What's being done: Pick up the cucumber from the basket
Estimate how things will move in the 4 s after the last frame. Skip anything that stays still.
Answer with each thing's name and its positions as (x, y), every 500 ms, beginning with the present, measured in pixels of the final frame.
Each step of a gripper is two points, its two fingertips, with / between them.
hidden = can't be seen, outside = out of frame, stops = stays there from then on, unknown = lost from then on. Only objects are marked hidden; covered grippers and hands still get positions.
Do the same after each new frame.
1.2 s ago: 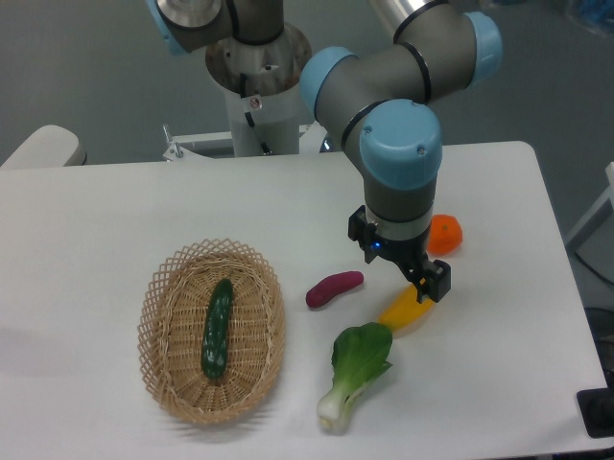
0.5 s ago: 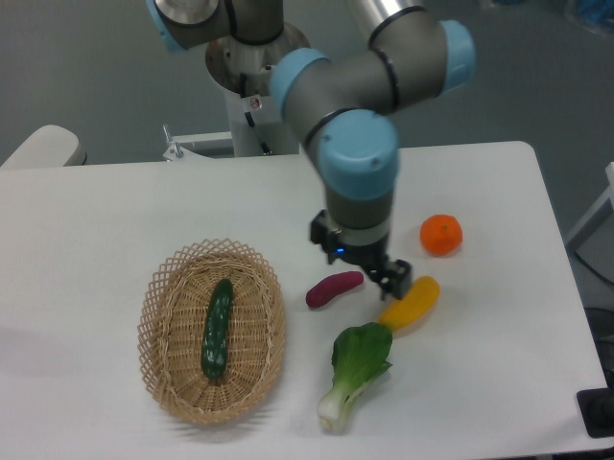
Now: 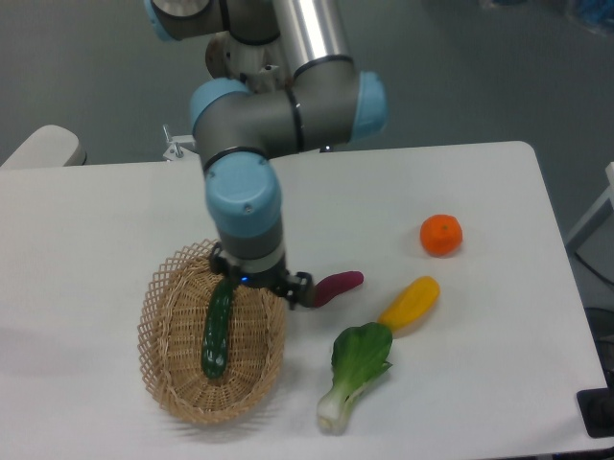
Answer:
green cucumber: (217, 328) (217, 328) (217, 328) (215, 328) (217, 328) (255, 326) (294, 325) (370, 301) (444, 273)
gripper: (294, 301)/(241, 281) (250, 312)/(198, 300) (232, 326)/(182, 314) (228, 335)/(180, 323) (212, 339)/(197, 335) (212, 345)/(201, 342) (272, 340)/(259, 335) (379, 310)/(367, 304) (461, 278)/(450, 271)

